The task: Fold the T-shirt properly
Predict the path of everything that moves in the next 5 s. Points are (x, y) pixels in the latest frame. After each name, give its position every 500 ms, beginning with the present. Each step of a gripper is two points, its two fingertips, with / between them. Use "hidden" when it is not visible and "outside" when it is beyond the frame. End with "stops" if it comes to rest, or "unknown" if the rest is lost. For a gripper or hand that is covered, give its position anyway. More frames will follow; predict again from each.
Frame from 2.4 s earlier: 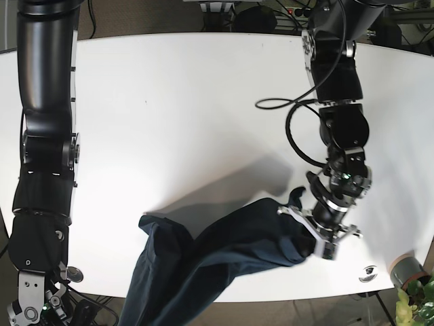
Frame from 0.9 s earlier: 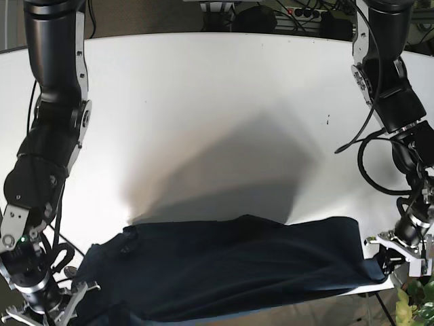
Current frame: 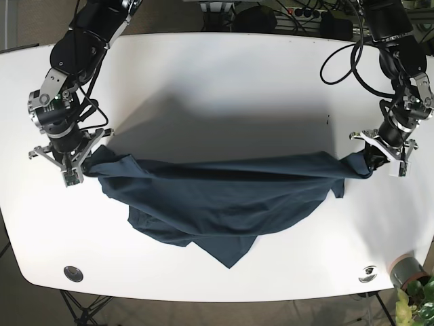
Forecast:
dark blue T-shirt: (222, 197) (225, 171) (230, 153) (232, 146) stops
robot's left gripper: (367, 168)/(365, 167) (393, 133)/(392, 133) (397, 117)/(383, 118) (417, 108)/(397, 110) (413, 135)/(393, 138) (393, 160)/(374, 162) (375, 157)/(356, 158) (372, 156)/(359, 156) (364, 155)/(364, 155) stops
robot's right gripper: (83, 168)/(81, 168) (99, 120)/(97, 120) (109, 94)/(107, 95) (120, 90)/(103, 93) (121, 113)/(104, 117) (121, 112)/(104, 116) (122, 116)/(104, 119) (121, 121)/(103, 124) (121, 141)/(104, 144) (135, 196)/(114, 197) (150, 225)/(126, 225)

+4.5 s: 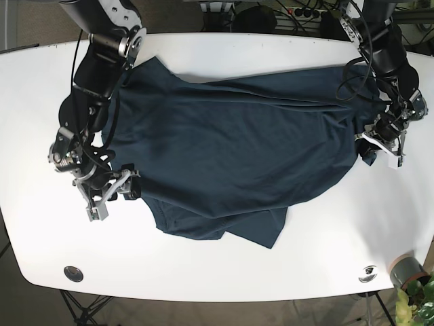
dark blue T-shirt: (232, 145) (232, 145) (233, 145) (234, 144) (235, 141) (232, 130) (226, 120) (223, 119) stops
robot's left gripper: (364, 155)/(364, 155) (364, 155)/(364, 155) (368, 154)/(367, 154) (373, 152)/(373, 152) (377, 151)/(376, 152) (382, 161)/(381, 161) (375, 169)/(374, 169) stops
robot's right gripper: (135, 196)/(114, 197) (150, 225)/(126, 225) (157, 211)/(135, 210) (179, 208)/(156, 210) (164, 205)/(162, 205) (131, 171)/(130, 171) (125, 141)/(123, 141) (123, 154)/(97, 155) (121, 173)/(97, 173) (127, 193)/(102, 195) (148, 196)/(125, 198)

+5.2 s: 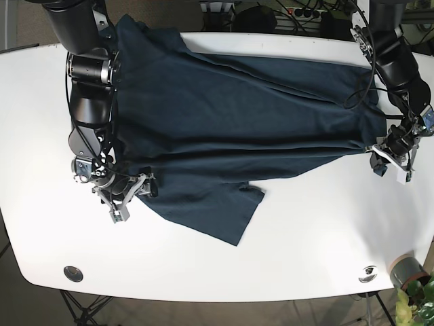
dark blue T-shirt: (222, 120) (223, 120) (224, 120) (224, 119) (212, 146) (193, 190) (181, 241) (197, 297) (197, 269) (199, 223) (202, 182)
robot's left gripper: (375, 168)/(375, 168) (375, 168)/(375, 168) (376, 169)/(375, 169) (376, 169)/(375, 169) (380, 196)/(379, 196) (355, 254)/(354, 254) outside outside (361, 299)/(360, 299) (353, 214)/(353, 214) (359, 159)/(358, 159)
robot's right gripper: (154, 193)/(130, 197) (159, 182)/(135, 188) (169, 180)/(145, 186) (163, 180)/(161, 181) (132, 195)/(130, 196) (91, 243)/(88, 244) (50, 312)/(48, 312) outside (47, 271)/(45, 271) (68, 188)/(66, 188) (86, 133)/(83, 134)

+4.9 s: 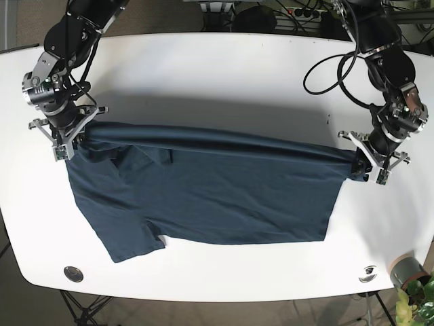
dark blue T-shirt: (200, 187) (210, 165) (219, 148) (221, 144) stops
robot's left gripper: (357, 171)/(357, 170) (370, 128)/(369, 128) (377, 110)/(376, 110) (382, 104)/(369, 101) (396, 130)/(378, 126) (401, 159)/(383, 156) (400, 162)/(382, 159) (399, 161)/(381, 158) (391, 182)/(373, 182) (379, 192)/(352, 194) (368, 187)/(342, 191)
robot's right gripper: (82, 140)/(80, 141) (91, 107)/(89, 107) (109, 93)/(99, 93) (110, 84)/(97, 85) (94, 123)/(80, 124) (96, 162)/(80, 164) (106, 182)/(82, 181) (121, 178)/(98, 176) (127, 174)/(104, 174) (120, 172)/(118, 172) (120, 172)/(118, 172)

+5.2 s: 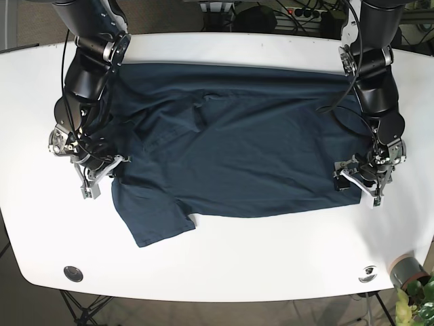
dark blue T-shirt: (223, 144) (223, 144) (223, 143) (224, 157) (225, 219) (222, 297) (214, 275) (214, 220) (214, 189) (217, 176) (218, 164)
robot's left gripper: (363, 188)/(338, 189) (352, 187)/(333, 186) (343, 185)/(343, 185) (351, 208)/(350, 208) (367, 275)/(366, 275) outside (390, 303)/(389, 303) (377, 212)/(376, 212) (370, 168)/(369, 168) (366, 134)/(366, 134) (371, 121)/(371, 121)
robot's right gripper: (120, 172)/(118, 172) (120, 172)/(118, 172) (120, 172)/(118, 172) (110, 187)/(108, 187) (89, 262)/(87, 262) outside (55, 302)/(52, 303) (82, 200)/(80, 201) (90, 150)/(88, 150) (93, 123)/(91, 124) (97, 102)/(94, 102)

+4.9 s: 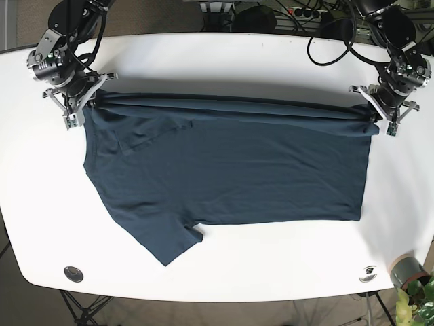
dark blue T-shirt: (218, 165) (218, 159) (218, 155) (218, 155) (218, 155) (219, 154) (219, 142) (215, 126) stops
robot's left gripper: (372, 122)/(371, 122) (388, 121)/(365, 115) (391, 138)/(368, 130) (383, 127)/(361, 120) (376, 116)/(359, 111) (368, 111)/(365, 110) (367, 89)/(364, 88) (367, 79)/(364, 78) (391, 93)/(371, 84) (394, 140)/(373, 132) (387, 173)/(367, 167)
robot's right gripper: (96, 104)/(93, 105) (109, 87)/(82, 91) (104, 106)/(78, 111) (99, 103)/(73, 107) (109, 89)/(84, 92) (103, 94)/(99, 94) (99, 73)/(96, 73) (94, 61)/(91, 61) (99, 68)/(76, 71) (97, 108)/(73, 111) (99, 152)/(76, 155)

